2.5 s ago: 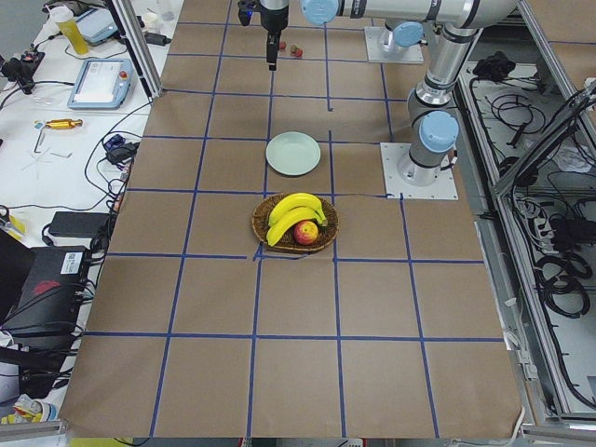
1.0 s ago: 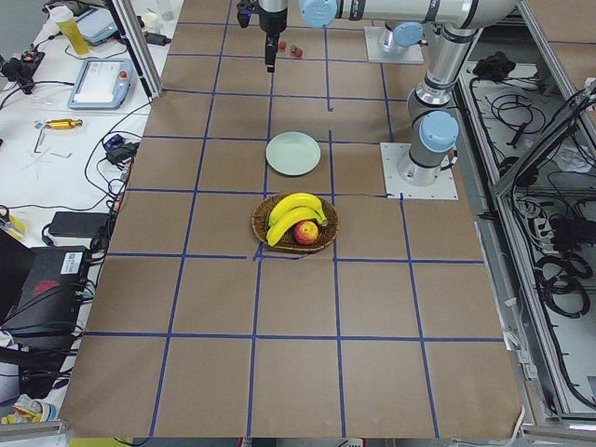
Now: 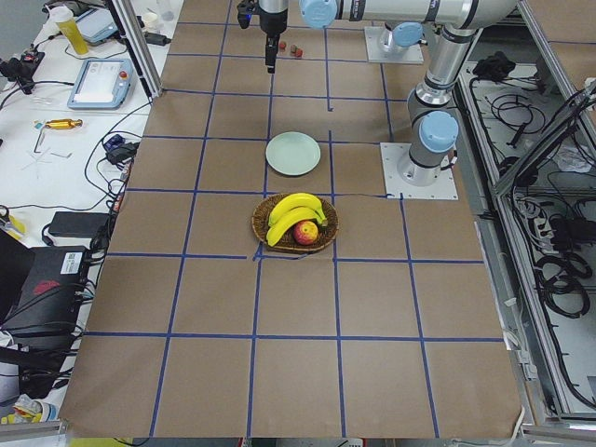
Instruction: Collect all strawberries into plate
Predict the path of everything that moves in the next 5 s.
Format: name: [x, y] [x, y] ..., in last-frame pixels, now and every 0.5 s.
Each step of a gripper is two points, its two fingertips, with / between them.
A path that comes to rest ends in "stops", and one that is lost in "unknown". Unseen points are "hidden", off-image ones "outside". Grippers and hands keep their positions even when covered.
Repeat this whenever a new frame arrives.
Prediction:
red strawberry: [282, 45] [282, 45] [282, 45] [282, 45] [282, 45] [282, 45] [281, 48] [277, 63] [273, 79] [289, 102] [291, 105]
robot's right gripper: outside [276, 16]/[276, 3] [280, 38]/[281, 26] [283, 47]/[284, 36] [284, 50]/[285, 38] [285, 50]/[286, 43] [281, 47]/[282, 43] [272, 50]/[273, 46] [275, 83]/[277, 79] [290, 106]/[292, 102] [295, 112]/[297, 105]

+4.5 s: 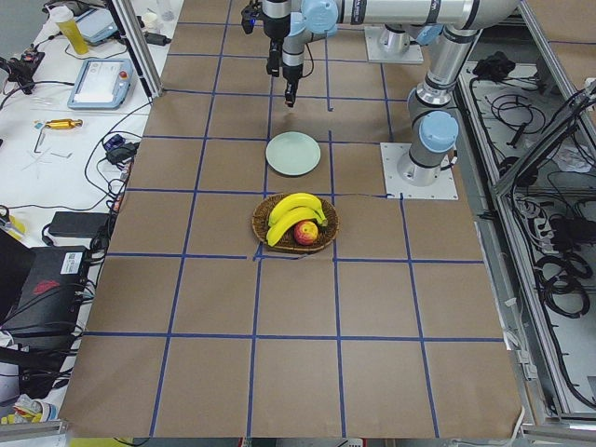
red strawberry: hidden hidden [293, 48] [293, 48] [293, 48] [293, 48] hidden hidden hidden hidden [299, 92]
robot's right gripper: [291, 107]/[293, 102] [295, 112]/[297, 104] [287, 94]/[292, 80] [268, 62]/[276, 50] [272, 43]/[279, 32] [284, 51]/[295, 40] [289, 55]/[300, 45] [292, 55]/[298, 49] [288, 51]/[292, 47] [275, 53]/[279, 50] [289, 84]/[291, 80]

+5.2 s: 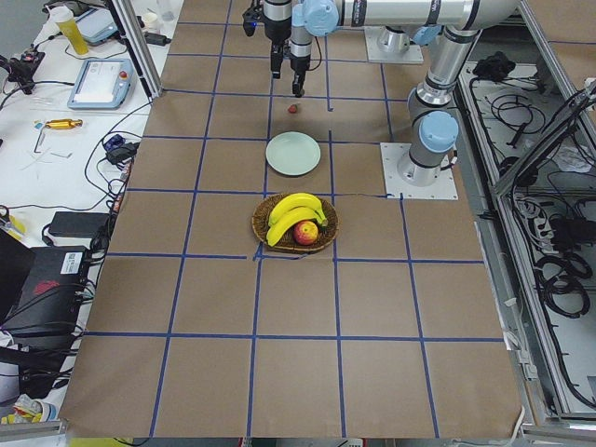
red strawberry: [299, 92] [307, 98] [315, 103] stops
red strawberry: hidden hidden hidden hidden [299, 52] [298, 52] [297, 51] [295, 50] [284, 59] [284, 81] [286, 101]
robot's right gripper: [297, 98]/[299, 93] [313, 109]/[314, 104] [312, 107]/[315, 98] [297, 85]/[302, 72] [284, 57]/[290, 45] [293, 53]/[296, 41] [300, 58]/[302, 46] [298, 56]/[299, 51] [282, 60]/[284, 57] [286, 87]/[288, 83] [282, 105]/[284, 101]

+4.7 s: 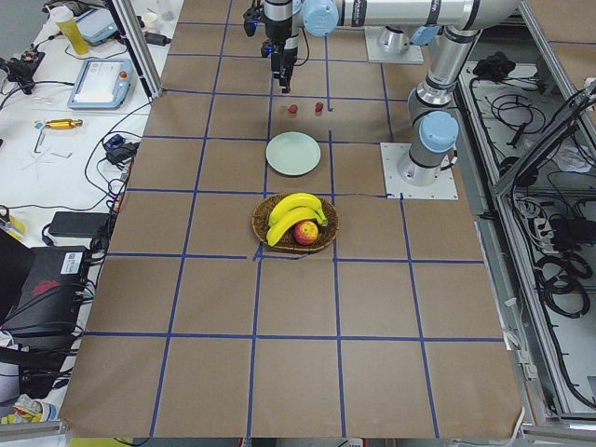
red strawberry: [286, 89] [287, 107] [287, 116] [284, 117] stops
robot's right gripper: [286, 94]/[288, 90] [284, 112]/[286, 108] [289, 121]/[291, 116] [286, 113]/[291, 101] [272, 71]/[277, 59] [280, 45]/[281, 33] [278, 19]/[279, 7] outside outside outside outside

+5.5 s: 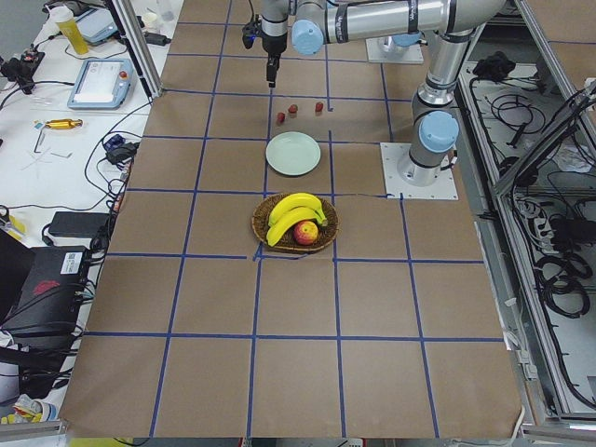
red strawberry: [280, 117] [280, 117] [280, 117] [280, 117] [282, 121] [284, 125] [287, 131] [291, 144] [293, 150] stops
robot's left gripper: [272, 89]/[276, 71] [276, 107]/[277, 91] [278, 125]/[277, 109] [280, 128]/[280, 115] [279, 124]/[279, 118] [275, 118]/[275, 112] [288, 138]/[289, 132] [290, 147]/[292, 139] [284, 132]/[285, 116] [288, 114]/[287, 98] [292, 116]/[291, 103]

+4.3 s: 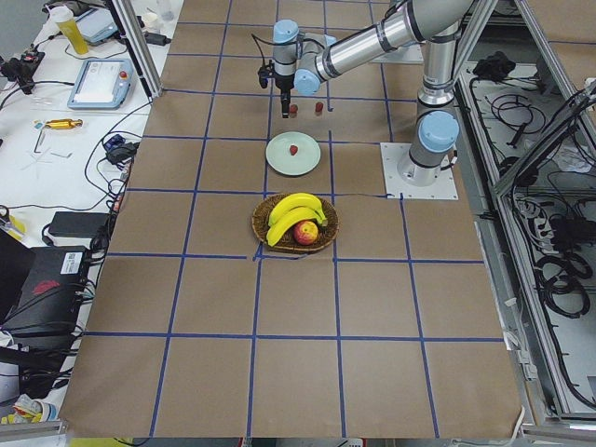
red strawberry: [292, 109] [292, 109] [292, 109] [287, 107] [285, 122] [284, 144] [282, 166] stops
robot's left gripper: [285, 119]/[285, 104] [290, 114]/[290, 100] [292, 116]/[292, 107] [289, 112]/[289, 106] [277, 127]/[277, 122] [286, 150]/[287, 145] [282, 151]/[285, 137] [285, 124]/[285, 108] [300, 108]/[299, 93] [315, 114]/[314, 101] [316, 114]/[316, 106]

